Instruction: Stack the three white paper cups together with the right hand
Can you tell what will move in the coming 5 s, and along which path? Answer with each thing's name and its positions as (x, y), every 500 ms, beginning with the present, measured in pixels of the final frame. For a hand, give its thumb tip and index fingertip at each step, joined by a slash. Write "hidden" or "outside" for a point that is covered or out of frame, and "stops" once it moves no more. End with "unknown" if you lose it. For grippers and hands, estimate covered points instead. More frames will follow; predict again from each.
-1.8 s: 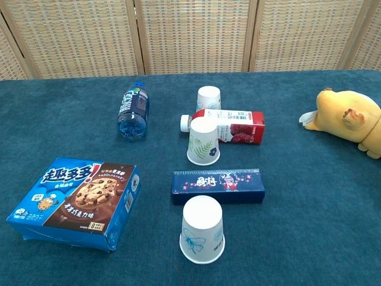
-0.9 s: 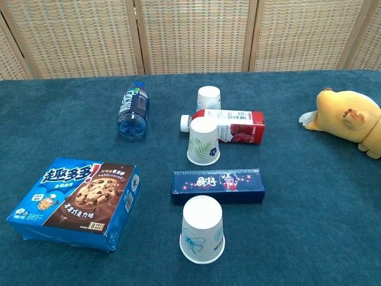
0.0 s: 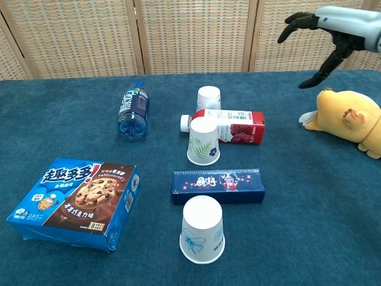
white paper cup with blue flower print: (208, 104) (208, 104) (208, 104) (208, 104) (208, 104) (209, 106) (208, 91) (210, 77) (221, 70) (236, 81) (234, 96)
robot hand with black fingers: (300, 86)/(279, 42) (262, 87)/(247, 54) (231, 96)/(219, 68) (218, 103)/(207, 78) (214, 107)/(204, 86) (215, 108)/(206, 89) (214, 92)/(205, 71) (216, 77)/(206, 55) (230, 71)/(217, 44) (246, 82)/(232, 53) (244, 98)/(230, 68)

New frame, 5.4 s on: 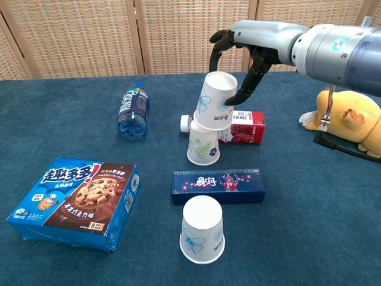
white paper cup with blue flower print: (215, 101) (206, 109) (202, 119) (204, 127) stops
robot hand with black fingers: (226, 103)/(213, 73) (215, 111)/(202, 82) (213, 117)/(196, 83) (239, 120)/(214, 79) (278, 132)/(247, 86) (290, 168)/(254, 117) (277, 192)/(237, 136) (254, 199)/(219, 142) (235, 203)/(205, 147) (228, 221)/(198, 164) (220, 231)/(191, 172)

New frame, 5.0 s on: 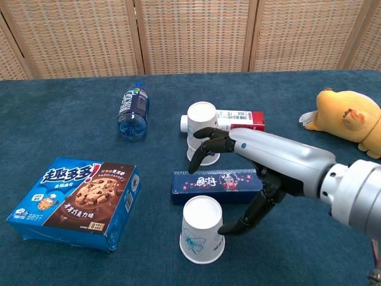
white paper cup with blue flower print: (204, 127) (204, 127) (204, 127) (204, 127) (204, 127) (204, 127) (204, 127) (204, 134) (204, 139) stops
white paper cup with blue flower print: (202, 230) (202, 230) (203, 231) (207, 226) (218, 181) (206, 132) (199, 108) (203, 107) (205, 121) (204, 136) (204, 136)
robot hand with black fingers: (220, 231)/(191, 172) (217, 240)/(189, 182) (218, 249)/(195, 196) (220, 240)/(205, 197) (230, 194)/(216, 152) (217, 144)/(206, 102) (207, 118)/(198, 79) (211, 112)/(200, 76) (223, 115)/(208, 77) (252, 124)/(231, 77) (323, 141)/(292, 73)

